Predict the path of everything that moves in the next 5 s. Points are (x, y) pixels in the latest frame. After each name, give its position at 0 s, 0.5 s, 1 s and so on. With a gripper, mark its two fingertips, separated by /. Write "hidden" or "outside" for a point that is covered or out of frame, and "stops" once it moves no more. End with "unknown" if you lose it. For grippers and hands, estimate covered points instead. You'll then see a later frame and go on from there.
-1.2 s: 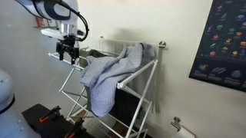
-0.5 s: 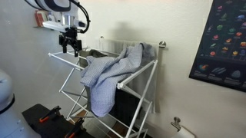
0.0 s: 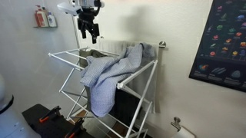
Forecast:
blue striped shirt: (113, 74) (113, 74) (113, 74) (113, 74) (111, 71) (109, 69) (107, 66) (93, 52) (74, 43) (65, 45) (65, 52)
gripper: (94, 43)/(85, 38) (111, 47)/(102, 41) (121, 53)/(113, 48) (125, 61)/(116, 57) (124, 69)/(118, 66) (121, 62)/(120, 61) (109, 46)/(108, 46) (95, 26)/(94, 25) (70, 15)/(70, 14) (50, 8)/(50, 7) (54, 16)/(54, 15)

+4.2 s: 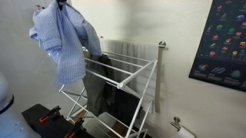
blue striped shirt: (65, 40) (65, 47) (65, 54) (66, 62) (76, 73) (85, 84) (97, 91) (106, 98) (104, 98) (102, 99) (100, 100)
gripper: (61, 11)/(61, 11) (49, 10)/(48, 10) (59, 20)/(58, 19) (67, 31)/(66, 31) (76, 41)/(75, 41) (85, 49)/(85, 48) (102, 58)/(101, 57) (110, 62)/(105, 56) (108, 58)/(100, 51) (99, 42)/(91, 37) (91, 27)/(80, 23)

